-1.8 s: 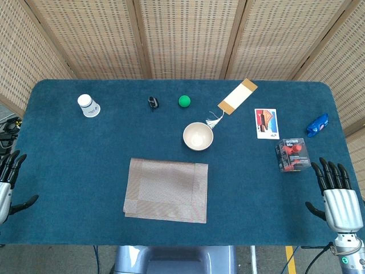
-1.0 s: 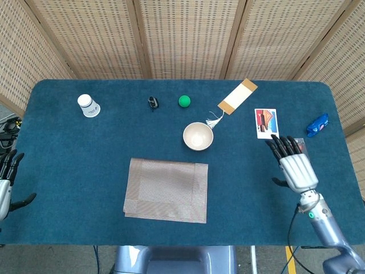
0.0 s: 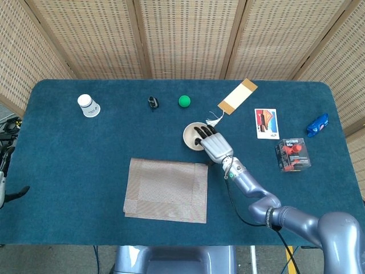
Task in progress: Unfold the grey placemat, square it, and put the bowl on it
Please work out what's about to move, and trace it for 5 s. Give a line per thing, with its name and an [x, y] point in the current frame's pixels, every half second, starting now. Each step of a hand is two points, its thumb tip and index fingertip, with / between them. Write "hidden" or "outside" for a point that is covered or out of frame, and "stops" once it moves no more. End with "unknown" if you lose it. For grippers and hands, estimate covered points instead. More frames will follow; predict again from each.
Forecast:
cream bowl: [198, 136] [194, 135] [206, 137] [240, 148] [261, 159] [265, 162] stops
left robot hand: [29, 187]/[14, 147] [29, 186]/[14, 147] [31, 187]/[17, 147] [35, 189]/[23, 149] [37, 189]/[24, 149] [38, 189]/[26, 149] [59, 193]/[54, 157] [108, 209]/[117, 194] [118, 212]/[125, 203] [121, 214]/[127, 205] [125, 212]/[131, 205]
right robot hand: [204, 156]/[196, 144] [202, 151]/[197, 144] [216, 152]/[214, 148] [251, 164]/[249, 160] [271, 177]/[264, 163] [275, 185]/[260, 152] [279, 187]/[270, 150] [293, 187]/[295, 148] [298, 187]/[302, 149] stops

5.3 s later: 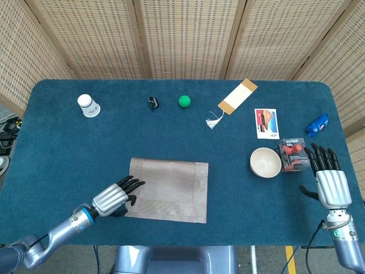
grey placemat: [167, 190] [168, 190] [168, 189] [167, 188] [166, 183] [166, 177] [169, 166] stops
left robot hand: [127, 210]/[132, 205] [129, 209]/[132, 207] [128, 208]/[129, 207] [128, 186]/[129, 184] [130, 141]/[130, 139] [134, 117]/[134, 114] [131, 117]/[124, 79] [100, 119]/[93, 78] [67, 154]/[58, 112] [60, 164]/[48, 122] [60, 163]/[48, 121]
right robot hand: [300, 186]/[305, 147] [300, 186]/[306, 147] [301, 186]/[307, 147] [301, 185]/[307, 147] [300, 185]/[305, 147] [303, 185]/[308, 146] [299, 186]/[300, 149] [278, 196]/[269, 161] [238, 214]/[212, 189] [208, 226]/[178, 212] [199, 225]/[171, 215]

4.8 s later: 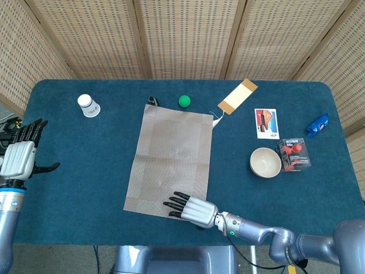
grey placemat: [171, 163] [171, 163] [171, 163] [171, 163] [171, 163] [173, 166] [177, 172] [188, 183] [196, 183] [200, 182] [200, 182]
left robot hand: [59, 163]/[47, 121] [61, 163]/[49, 121] [62, 163]/[51, 122] [63, 164]/[51, 122] [63, 164]/[51, 122] [63, 164]/[52, 122] [64, 165]/[53, 123] [66, 166]/[56, 124] [67, 166]/[58, 125] [67, 166]/[59, 125] [72, 168]/[67, 126]
right robot hand: [198, 225]/[169, 215] [199, 225]/[174, 215] [203, 224]/[179, 212] [202, 223]/[177, 209] [197, 217]/[177, 205] [193, 214]/[185, 207] [199, 217]/[192, 213] [219, 227]/[214, 224] [242, 211]/[238, 209] [251, 196]/[246, 193] [253, 190]/[229, 176]

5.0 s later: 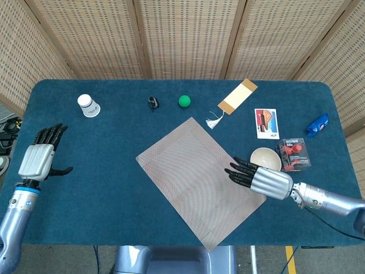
grey placemat: [200, 182] [200, 182] [200, 182] [200, 182] [201, 182] [202, 181] [203, 181] [203, 181] [202, 181] [197, 183] [190, 190]
left robot hand: [72, 168]/[67, 126] [108, 169]/[117, 133] [130, 169]/[144, 143] [138, 168]/[151, 143] [141, 166]/[156, 142] [143, 161]/[156, 139] [145, 158]/[154, 144] [145, 156]/[150, 149] [145, 155]/[147, 152] [136, 165]/[138, 162] [127, 190]/[130, 186]
right robot hand: [253, 190]/[229, 176] [281, 176]/[273, 142] [291, 184]/[299, 146] [293, 184]/[302, 145] stops

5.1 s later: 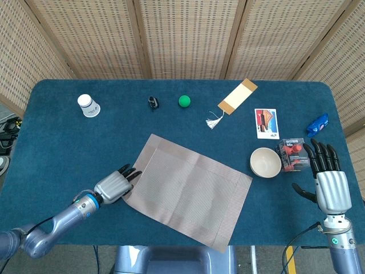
cream bowl: [265, 163] [265, 163] [265, 163] [265, 163] [265, 163] [265, 163] [265, 163] [265, 163] [265, 163] [265, 163] [248, 159]
grey placemat: [189, 191] [192, 196] [194, 199] [194, 201] [190, 203] stops
left robot hand: [125, 195]/[128, 191] [136, 211]/[139, 208] [138, 226]/[141, 224] [137, 236]/[140, 235] [132, 237]/[136, 236] [130, 230]/[162, 202] [114, 174]/[128, 136] [78, 162]/[72, 121] [72, 159]/[63, 116] stops
right robot hand: [293, 184]/[304, 144] [294, 183]/[306, 144] [294, 184]/[305, 144] [293, 184]/[304, 144] [293, 184]/[305, 144] [293, 184]/[304, 144] [291, 184]/[301, 145] [280, 186]/[277, 148] [272, 189]/[263, 162] [266, 180]/[263, 174] [257, 175]/[256, 171]

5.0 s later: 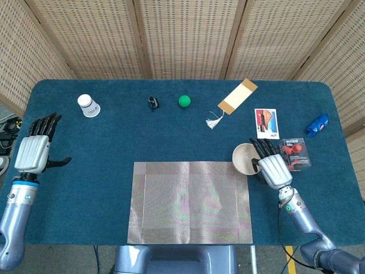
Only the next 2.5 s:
cream bowl: [248, 159] [225, 165] [191, 183] [177, 195] [179, 198] [180, 197]
right robot hand: [257, 175]/[256, 171] [234, 180]/[231, 174] [203, 193]/[195, 185] [186, 200]/[179, 196] [192, 201]/[180, 192] [197, 201]/[178, 186]

